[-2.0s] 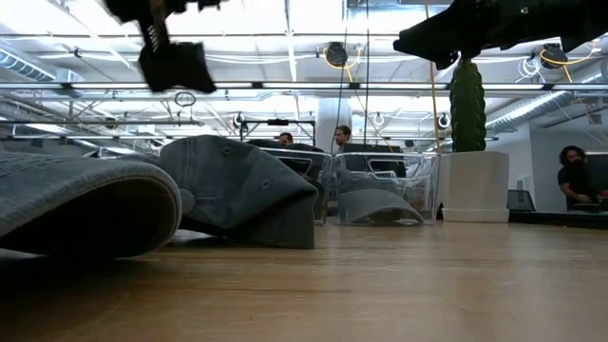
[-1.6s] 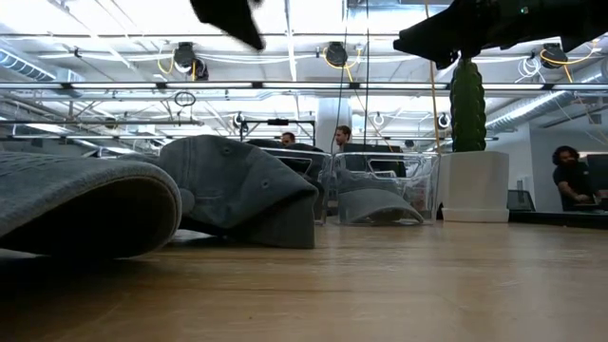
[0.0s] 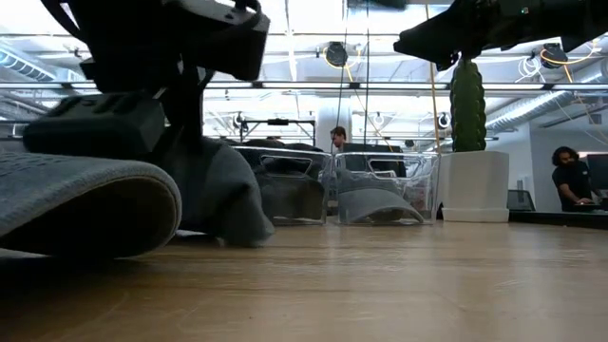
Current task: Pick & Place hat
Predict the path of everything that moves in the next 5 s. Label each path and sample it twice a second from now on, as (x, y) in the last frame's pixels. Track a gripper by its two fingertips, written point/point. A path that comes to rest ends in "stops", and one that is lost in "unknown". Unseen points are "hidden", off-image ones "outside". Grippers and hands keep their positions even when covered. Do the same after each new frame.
gray baseball cap: (201, 192) (196, 193) (196, 193) (192, 196) (187, 189) (180, 180) (174, 173) (178, 164) (215, 130) (264, 22) (266, 3)
gray baseball cap: (67, 203) (67, 203) (67, 203) (60, 195) (54, 198) (49, 203) (46, 206) stops
robot's left gripper: (192, 153)/(167, 203) (214, 100)/(203, 144) (128, 152)/(78, 197) (122, 181)/(75, 235) (106, 174)/(51, 224) (151, 134)/(130, 182) (155, 118)/(137, 159) (156, 146)/(155, 148) (201, 65)/(201, 65) outside outside
robot's right gripper: (400, 37)/(395, 47) (400, 39)/(395, 48) (400, 39)/(395, 48) (400, 39)/(395, 48) (400, 39)/(395, 48) (400, 39)/(395, 48) (400, 39)/(395, 48) (400, 39)/(396, 48) (400, 39)/(396, 49) (395, 39)/(392, 54) (355, 54)/(354, 61)

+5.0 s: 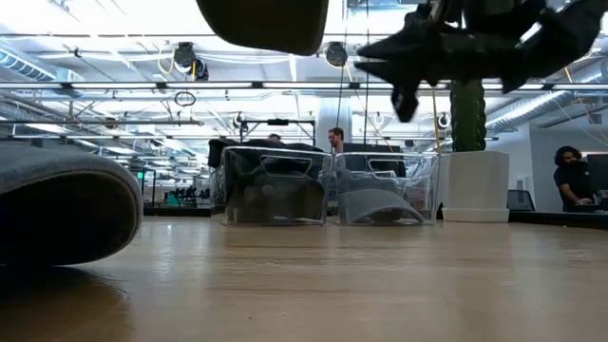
gray baseball cap: (266, 3) hidden hidden hidden hidden hidden hidden hidden hidden (327, 2) (348, 5)
robot's right gripper: (357, 58)/(356, 68) outside/(351, 32) outside/(337, 20) outside outside outside outside outside outside (355, 3)/(355, 3) outside

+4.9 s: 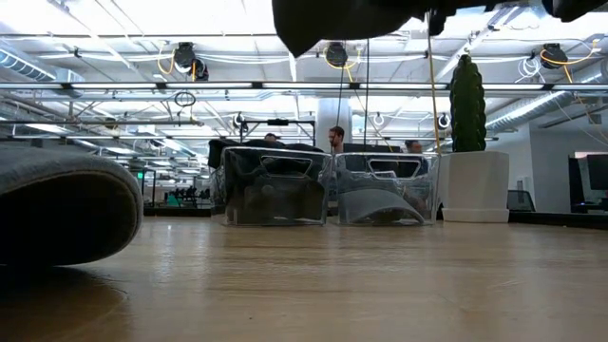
gray baseball cap: (342, 5) (372, 5) (365, 6) (356, 7) (341, 4) (336, 2) (340, 2) (341, 2) (343, 2) (343, 2) hidden
robot's left gripper: outside outside (321, 32)/outside (319, 28)/outside (308, 42)/(320, 1) (325, 24)/outside (346, 10)/outside outside outside outside outside
robot's right gripper: outside outside (395, 3)/(395, 3) (380, 14)/(380, 14) (364, 1)/(364, 1) outside outside (342, 0)/(344, 4) (353, 62)/(359, 70) (378, 78)/(382, 68) (390, 59)/(397, 53)

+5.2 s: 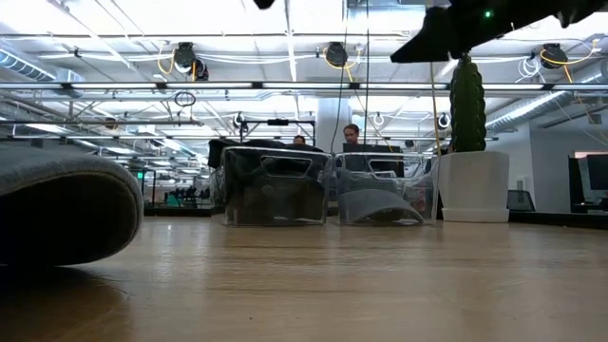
gray baseball cap: hidden hidden hidden hidden (321, 1) (324, 2) (321, 4) (322, 22) (337, 76) (344, 104) (350, 129)
robot's left gripper: outside outside outside outside outside outside outside (241, 26)/(255, 5) (221, 49)/(240, 36) stops
robot's right gripper: (392, 60)/(398, 60) outside/(384, 8) outside outside outside outside outside outside (371, 55)/(371, 55) (391, 113)/(391, 113) (370, 94)/(370, 95)

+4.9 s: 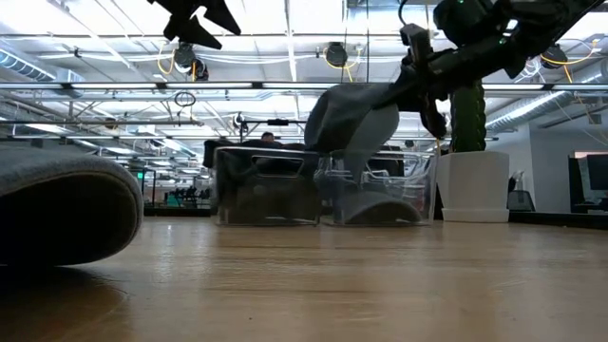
gray baseball cap: (351, 126) (349, 139) (361, 155) (371, 155) (371, 154) (383, 158) (387, 160) (387, 165) (381, 169) (380, 169) (363, 173)
clear plastic bin with gray caps: (378, 188) (380, 188) (389, 188) (403, 189) (403, 189) (403, 189) (403, 189) (403, 189) (390, 189) (387, 189) (370, 189)
robot's right gripper: (374, 110)/(374, 110) (380, 125)/(380, 125) (396, 154)/(396, 154) (392, 148)/(396, 155) (401, 125)/(408, 136) (419, 106)/(425, 115) (407, 86)/(409, 88) (407, 147)/(407, 147) (398, 147)/(398, 147) (437, 152)/(437, 152) (413, 161)/(413, 161)

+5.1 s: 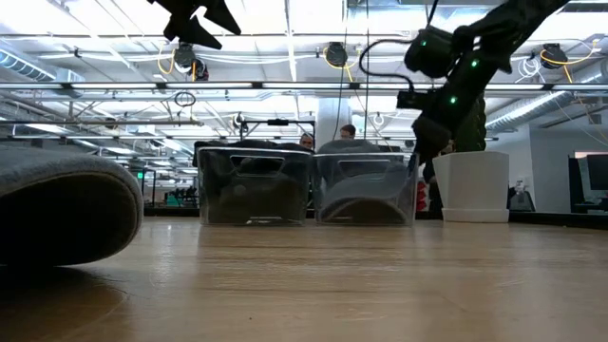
gray baseball cap: (359, 174) (353, 173) (353, 174) (350, 177) (362, 169) (369, 176) (367, 178) (372, 177) (379, 175) stops
clear plastic bin with gray caps: (366, 189) (359, 189) (359, 189) (354, 188) (369, 176) (375, 184) (372, 186) (377, 186) (384, 186) stops
robot's right gripper: (413, 168)/(413, 168) (405, 164)/(405, 164) (392, 160)/(392, 160) (390, 185)/(390, 185) (403, 199)/(403, 199) (399, 191)/(399, 191) (402, 201)/(402, 201) (400, 165)/(400, 165) (403, 138)/(403, 138) (416, 196)/(416, 196) (410, 157)/(410, 157)

